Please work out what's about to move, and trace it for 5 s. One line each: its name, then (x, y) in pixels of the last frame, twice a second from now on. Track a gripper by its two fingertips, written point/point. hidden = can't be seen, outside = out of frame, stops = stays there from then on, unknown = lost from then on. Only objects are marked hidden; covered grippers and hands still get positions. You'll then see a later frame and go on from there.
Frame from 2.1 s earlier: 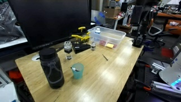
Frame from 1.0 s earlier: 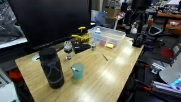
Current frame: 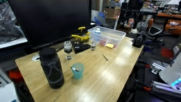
gripper: (133, 29)/(122, 28) (127, 27)/(115, 25) (120, 29)/(112, 25) (119, 29)/(111, 25) (119, 31)/(111, 27) (118, 34)/(110, 30) (118, 37)/(110, 34) (115, 42)/(108, 39) stops

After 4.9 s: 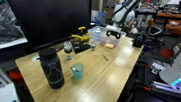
gripper: (116, 41)/(108, 39) (115, 41)/(108, 39) (115, 41)/(108, 39) (115, 42)/(108, 40) (116, 42)/(108, 40) (113, 47)/(106, 45) stops

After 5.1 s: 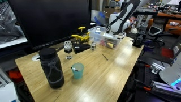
yellow sticky note pad: (110, 45) (110, 44) (110, 44) (110, 44) (109, 44) (108, 43) (107, 43) (106, 42) stops
gripper: (113, 47)/(107, 45) (111, 46)/(108, 45) (110, 46)/(109, 46) (110, 46)/(109, 46) (109, 45)/(108, 45) (108, 45)/(107, 44) (107, 45)/(106, 44) (106, 44)/(105, 43) stops

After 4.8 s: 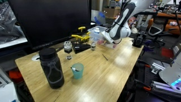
yellow sticky note pad: (105, 42) (105, 42) (105, 42) (105, 42) (105, 42) (106, 41) (107, 38) (107, 34) (105, 26) (102, 23) (103, 32)
gripper: (104, 44)/(103, 43) (104, 44)/(103, 43) (104, 44)/(103, 43) (104, 44)/(103, 43) (104, 44)/(103, 43) (105, 44)/(104, 43) (107, 39)/(106, 38) (106, 36)/(105, 35) (103, 28)/(102, 27) (100, 26)/(99, 24) (101, 36)/(99, 34)

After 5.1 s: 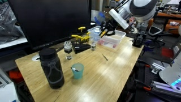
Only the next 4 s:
yellow sticky note pad: (103, 33) (103, 41) (100, 49) (91, 53) (88, 54) (88, 53) stops
gripper: (101, 37)/(100, 35) (101, 44)/(99, 43) (98, 53)/(97, 52) (89, 57)/(88, 56) (87, 57)/(85, 55) (89, 57)/(83, 53) (89, 57)/(83, 53) (89, 55)/(82, 49) (90, 54)/(82, 48)

